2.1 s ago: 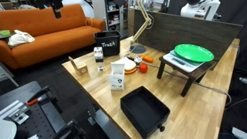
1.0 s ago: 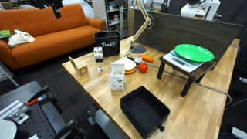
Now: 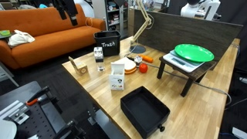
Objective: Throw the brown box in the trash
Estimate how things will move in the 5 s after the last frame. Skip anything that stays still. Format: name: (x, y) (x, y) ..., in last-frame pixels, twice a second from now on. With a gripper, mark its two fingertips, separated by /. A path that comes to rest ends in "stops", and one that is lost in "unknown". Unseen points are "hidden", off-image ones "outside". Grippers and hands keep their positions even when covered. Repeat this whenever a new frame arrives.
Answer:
gripper: (76, 24)/(65, 19) (77, 24)/(67, 19) (78, 23)/(68, 18) (86, 29)/(78, 25) (87, 30)/(80, 26) (86, 31)/(79, 27) (81, 34)/(73, 30) (82, 38)/(74, 33) (82, 39)/(73, 34) (81, 40)/(73, 35) (81, 46)/(73, 41)

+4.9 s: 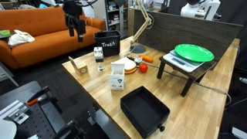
brown cardboard box: (80, 67) (79, 67) (79, 68) (78, 68) (78, 68) (79, 68) (79, 68) (79, 68) (77, 63) (78, 56) (81, 49)
gripper: (81, 42)/(73, 37) (76, 58)/(69, 52) (72, 65)/(65, 58) (73, 66)/(67, 59) (74, 67)/(69, 60) (79, 71)/(75, 64) (79, 72)/(76, 66) (79, 70)/(77, 67) (77, 63)/(76, 62) (78, 56)/(78, 56) (83, 46)/(83, 46)

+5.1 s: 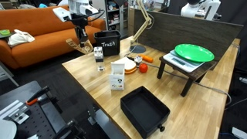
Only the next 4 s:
brown cardboard box: (82, 47) (84, 45) (85, 42) (96, 31) (101, 28) (103, 29) (103, 32) (102, 35) (102, 37)
gripper: (83, 47)/(82, 46) (82, 47)/(82, 47) (85, 44)/(84, 44) (97, 30)/(97, 30) (104, 23)/(104, 23) (104, 28)/(104, 28) (105, 31)/(102, 31) (106, 31)/(100, 30) (106, 31)/(100, 30)

